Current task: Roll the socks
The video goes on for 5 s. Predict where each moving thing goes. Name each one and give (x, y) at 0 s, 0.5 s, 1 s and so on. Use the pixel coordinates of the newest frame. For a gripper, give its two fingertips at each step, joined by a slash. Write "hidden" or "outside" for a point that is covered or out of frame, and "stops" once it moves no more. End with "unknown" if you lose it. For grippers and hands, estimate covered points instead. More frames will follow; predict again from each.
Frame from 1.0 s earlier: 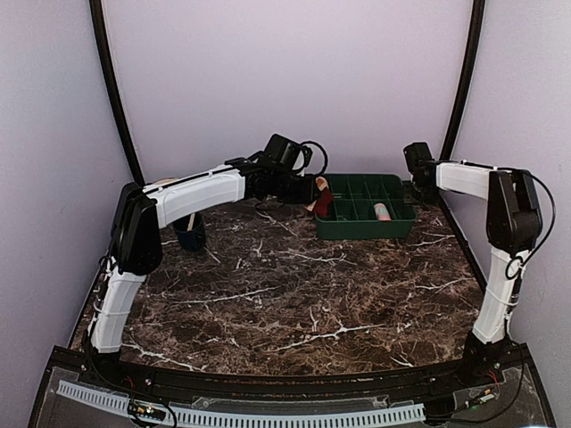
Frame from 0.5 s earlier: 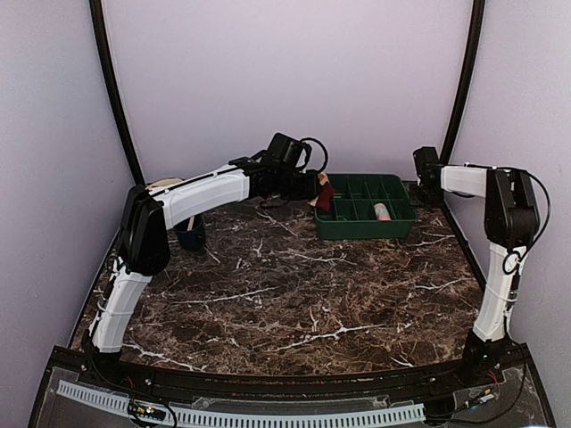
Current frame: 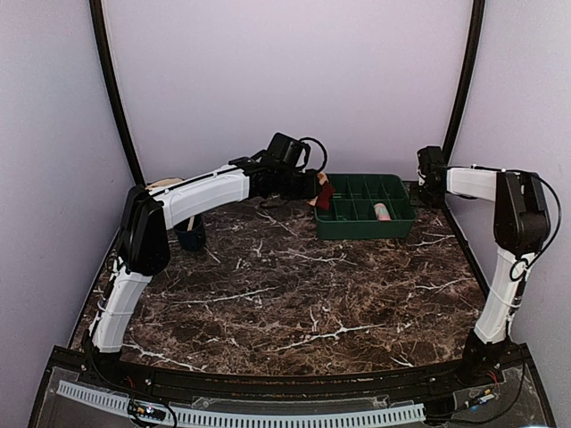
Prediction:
maroon and tan rolled sock: (322, 193) (322, 193) (321, 193) (319, 194) (323, 201) (310, 225) (309, 232) (311, 239) hidden hidden hidden
green divided tray: (365, 206) (365, 206) (365, 206) (364, 208) (348, 226) (337, 238) stops
pink rolled sock: (382, 213) (382, 213) (382, 213) (382, 216) (369, 234) (359, 251) (357, 255) stops
left gripper: (320, 193)/(321, 185) (320, 193)/(321, 185) (319, 193)/(320, 185) (318, 194)/(319, 186) (323, 205)/(327, 196) (310, 231)/(316, 221) (307, 237)/(315, 229) (307, 242)/(318, 238) (306, 248)/(318, 247) (305, 252)/(318, 253) (305, 252)/(318, 253)
right gripper: (411, 202)/(410, 187) (410, 204)/(410, 190) (406, 209)/(408, 198) (403, 216)/(409, 211) (393, 233)/(401, 233) (383, 253)/(391, 254) (380, 258)/(389, 260) (382, 258)/(390, 260) (386, 259)/(392, 256) (389, 259)/(393, 251) (389, 259)/(393, 251)

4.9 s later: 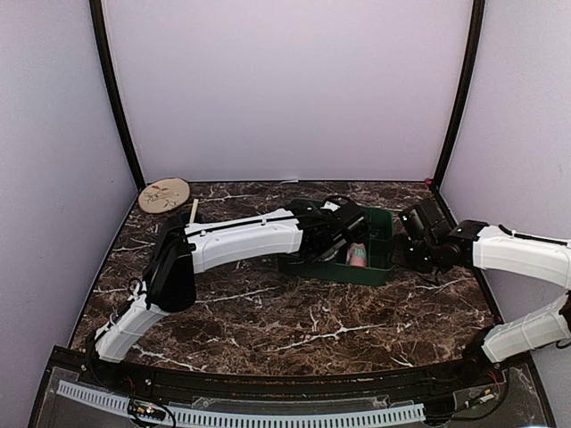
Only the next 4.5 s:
left gripper: (305, 252)/(318, 253) (305, 253)/(318, 254) (304, 253)/(319, 254) (303, 252)/(320, 253) (302, 251)/(322, 253) (302, 251)/(323, 253) (301, 247)/(323, 250) (299, 229)/(322, 232) (278, 223)/(287, 211) (200, 224)/(202, 211)
right gripper: (389, 259)/(393, 251) (389, 258)/(393, 251) (388, 256)/(392, 247) (387, 254)/(391, 243) (384, 252)/(389, 239) (379, 250)/(385, 235) (378, 246)/(384, 230) (377, 244)/(382, 227) (391, 230)/(394, 211) (408, 219)/(412, 199)

